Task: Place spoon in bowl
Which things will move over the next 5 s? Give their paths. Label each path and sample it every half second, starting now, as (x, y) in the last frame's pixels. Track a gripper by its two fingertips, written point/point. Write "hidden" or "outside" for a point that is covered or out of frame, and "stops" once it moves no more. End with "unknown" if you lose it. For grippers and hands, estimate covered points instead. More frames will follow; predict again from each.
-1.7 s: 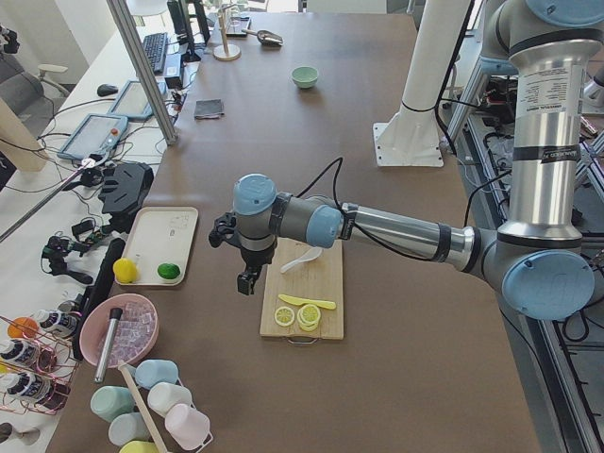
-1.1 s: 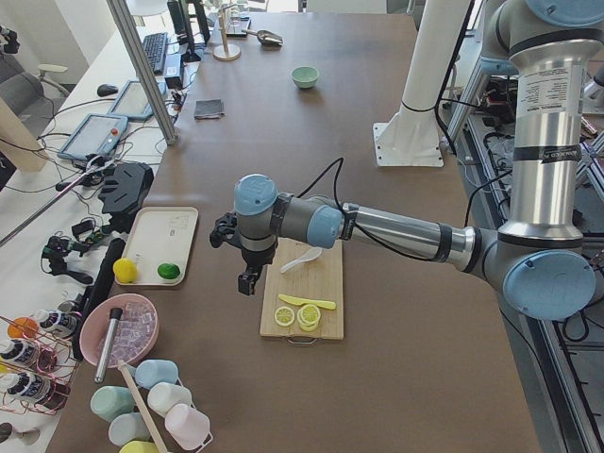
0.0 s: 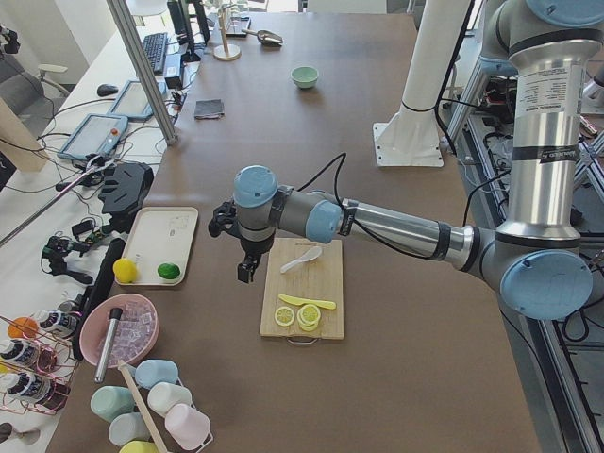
green bowl: (305, 77) (305, 77) (305, 77) (305, 77) (305, 77) (305, 77) (305, 77) (303, 79) (301, 82) (294, 100) (294, 109)
left gripper: (243, 282)/(249, 279) (247, 268)/(251, 265) (250, 255)/(253, 251) (252, 245)/(254, 241) (253, 239)/(256, 235) (254, 233)/(257, 229) (254, 233)/(257, 229) (258, 233)/(260, 229) (264, 233)/(264, 230) (276, 253)/(276, 249) (284, 260)/(284, 255)
right gripper: outside outside (302, 20)/(302, 18) (302, 29)/(302, 27) (301, 47)/(301, 45) (301, 64)/(301, 62) (305, 70)/(305, 67) (304, 74)/(304, 71) (302, 77)/(302, 74) (298, 95)/(298, 92) (298, 103)/(298, 100)

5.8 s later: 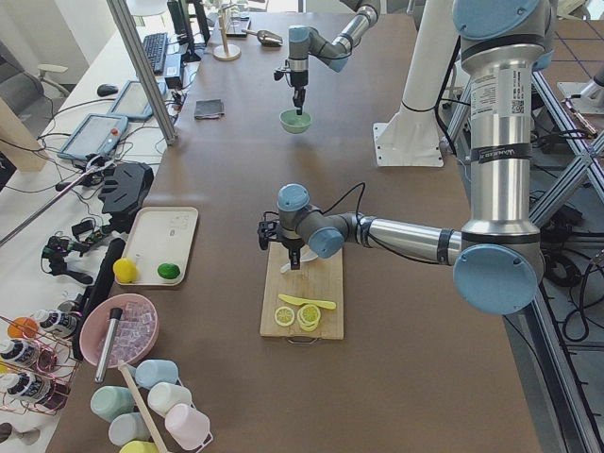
white spoon: (303, 259) (304, 260) (302, 254) (292, 210) (282, 155) (282, 139) (283, 129) stops
left gripper: (295, 270)/(294, 263) (297, 270)/(296, 265) (295, 264)/(294, 260) (285, 217)/(284, 214) (273, 161)/(272, 158) (272, 140)/(271, 138) (272, 125)/(272, 122) (273, 124)/(274, 120) (261, 151)/(264, 150) (238, 195)/(246, 198) (226, 233)/(236, 239)
right gripper: (299, 115)/(299, 112) (298, 116)/(298, 112) (293, 113)/(294, 109) (287, 94)/(288, 90) (281, 70)/(282, 67) (284, 61)/(285, 58) (288, 53)/(288, 51) (290, 46)/(290, 44) (290, 37)/(291, 35) (291, 27)/(291, 25) (292, 20)/(292, 18)

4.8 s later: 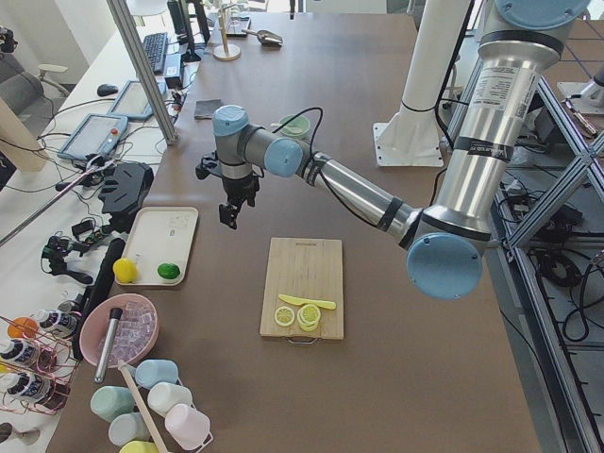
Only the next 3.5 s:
left gripper: (224, 223)/(234, 228) (230, 251)/(241, 257) (236, 280)/(247, 285) (242, 309)/(254, 314) (236, 308)/(249, 312) (236, 315)/(248, 319) (237, 323)/(248, 327) (238, 330)/(248, 334)

